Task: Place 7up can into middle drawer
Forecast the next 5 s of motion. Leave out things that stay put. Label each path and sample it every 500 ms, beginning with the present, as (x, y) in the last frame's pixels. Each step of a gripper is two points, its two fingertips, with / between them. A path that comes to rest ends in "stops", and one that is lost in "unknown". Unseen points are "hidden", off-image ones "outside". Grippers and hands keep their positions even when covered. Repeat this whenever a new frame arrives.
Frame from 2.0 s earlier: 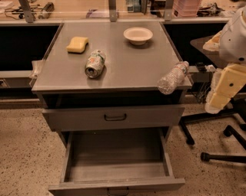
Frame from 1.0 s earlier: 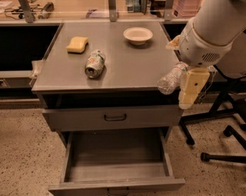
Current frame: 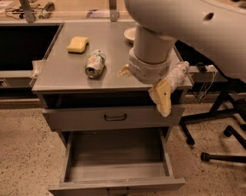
robot gripper: (118, 75)/(165, 115) (116, 76)/(165, 115) (109, 68)/(163, 98) (95, 59)/(154, 76) (92, 56)/(151, 68) (93, 56)/(151, 67) (95, 53)/(148, 64) (94, 48)/(143, 57) (87, 48)/(134, 56) (82, 54)/(121, 60) (86, 63)/(107, 66)

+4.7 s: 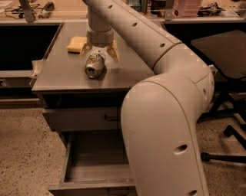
7up soda can: (95, 64) (95, 64) (96, 65) (98, 66) (99, 66) (97, 69) (96, 77) (97, 84) (98, 91) (98, 110) (102, 116)
robot gripper: (81, 56)/(117, 62) (85, 63)/(106, 66) (87, 64)/(106, 67) (89, 64)/(108, 67) (90, 64)/(110, 68) (88, 65)/(108, 72) (86, 73)/(107, 82) (89, 79)/(108, 91) (92, 85)/(108, 99) (96, 104)/(108, 120) (101, 110)/(111, 126)

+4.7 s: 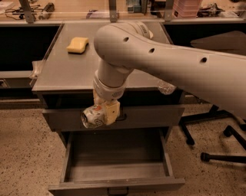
7up soda can: (99, 114) (104, 116) (109, 124) (114, 133) (120, 143) (121, 162) (120, 160) (125, 156) (127, 154) (125, 152) (125, 151)
robot gripper: (97, 108)/(108, 124) (102, 111)/(112, 127) (108, 118)/(116, 134) (113, 127)/(121, 143) (118, 137)/(125, 152) (123, 156)/(126, 170) (121, 154)/(124, 168) (126, 151)/(128, 166) (128, 147)/(129, 162) (126, 143)/(126, 160) (126, 143)/(126, 159)

